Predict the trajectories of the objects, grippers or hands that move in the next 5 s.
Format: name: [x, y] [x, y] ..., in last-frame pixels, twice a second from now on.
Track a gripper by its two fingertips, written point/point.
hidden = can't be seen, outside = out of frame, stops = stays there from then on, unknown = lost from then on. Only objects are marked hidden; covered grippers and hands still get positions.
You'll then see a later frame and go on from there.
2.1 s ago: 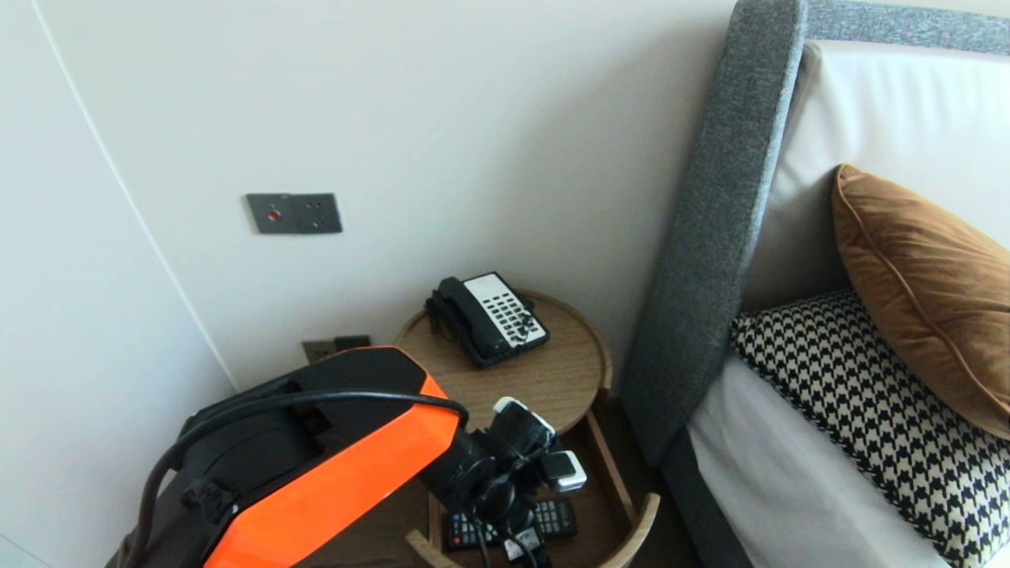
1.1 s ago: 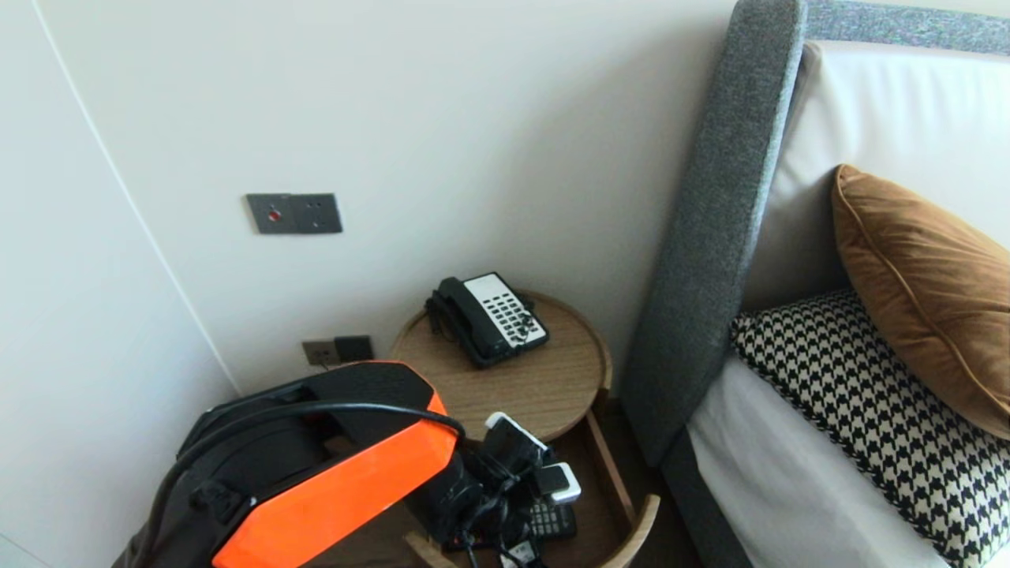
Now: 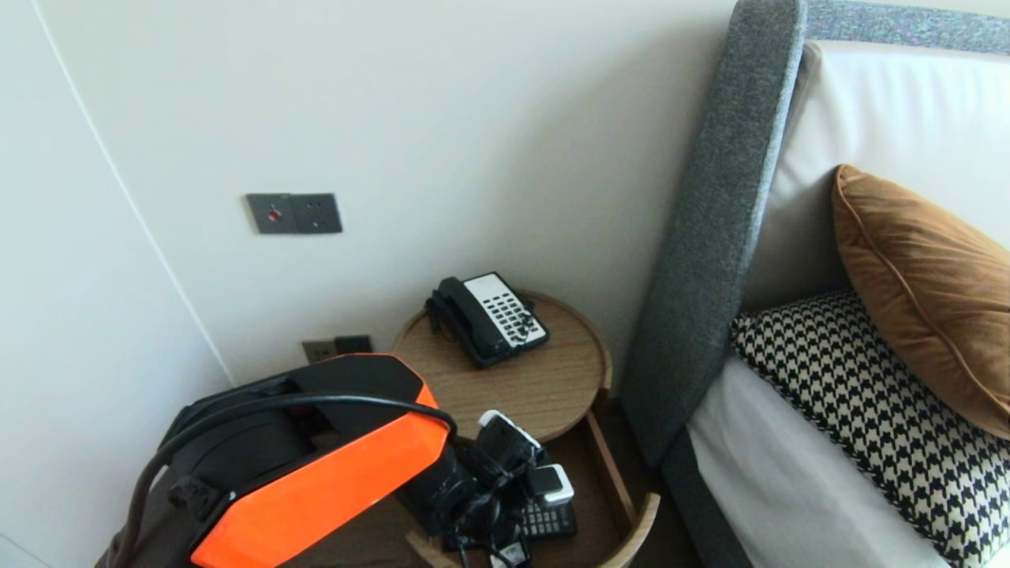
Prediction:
black remote control: [510, 525] [510, 529] [510, 529] [516, 510] [522, 492] [527, 471] [523, 417] [506, 372] [491, 391] [489, 395] [486, 399]
robot's left gripper: [514, 500]/outside [521, 509]/[534, 545] [520, 510]/[533, 545] [525, 496]/[539, 530] [535, 476]/[550, 512] [533, 455]/[551, 491] [529, 403]/[550, 433] [508, 355]/[529, 378] [494, 374]/[513, 396] [492, 379]/[509, 403] [492, 384]/[508, 408]

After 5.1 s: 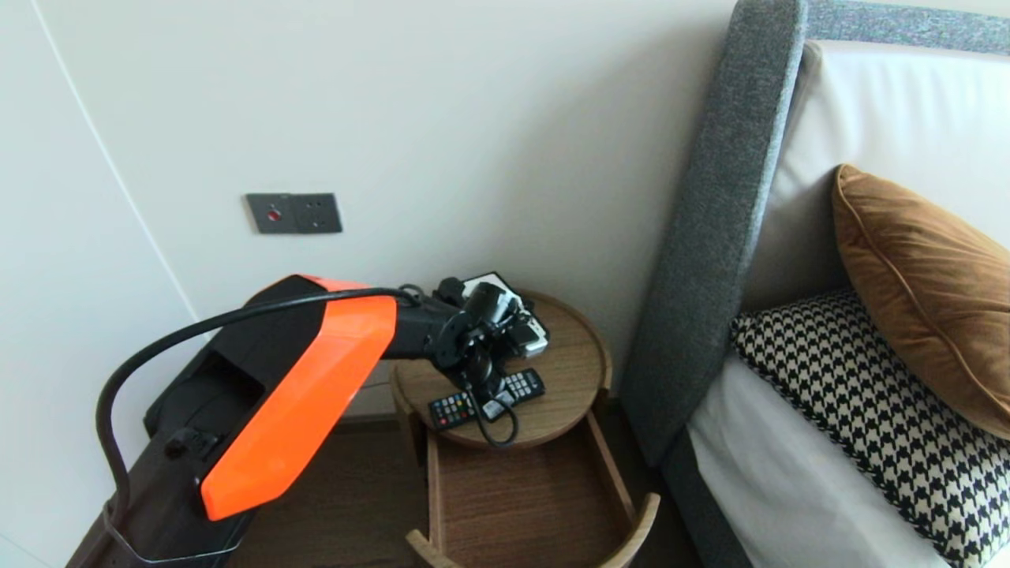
robot's left gripper: [492, 384]/[509, 408] [492, 383]/[512, 412] [491, 373]/[520, 414] [491, 324]/[526, 355] [444, 364]/[445, 365] [348, 557]/[349, 559] outside outside outside outside outside

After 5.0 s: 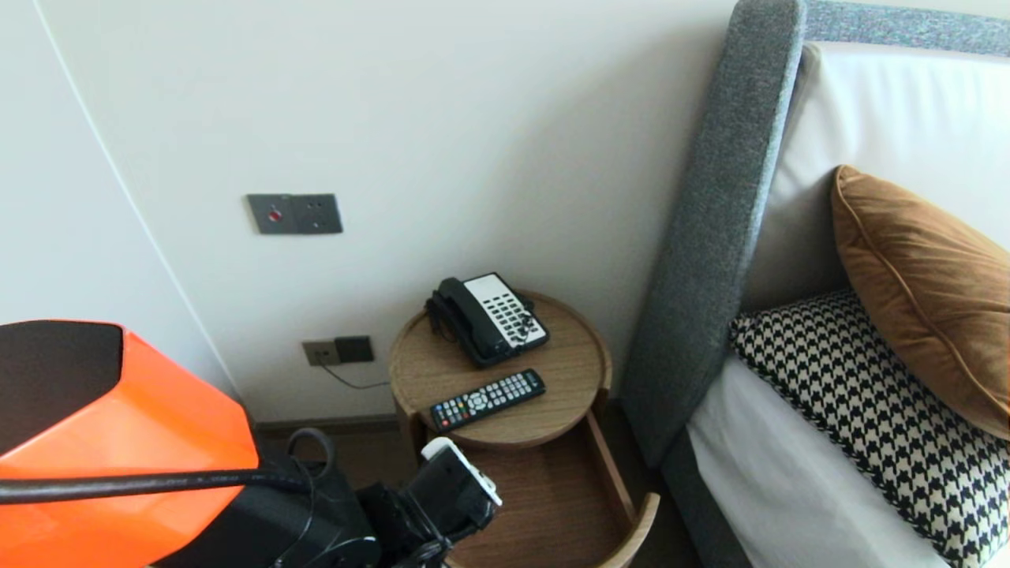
curved wooden drawer: [527, 511] [521, 489] [514, 462] [508, 437] [505, 431] stops
robot's left gripper: outside [448, 539]/[449, 540] [452, 499]/[453, 499] [460, 469]/[461, 469] [459, 458]/[460, 459] [455, 448]/[457, 448] [457, 451]/[458, 452] [382, 427]/[384, 427] [146, 456]/[148, 456] outside outside

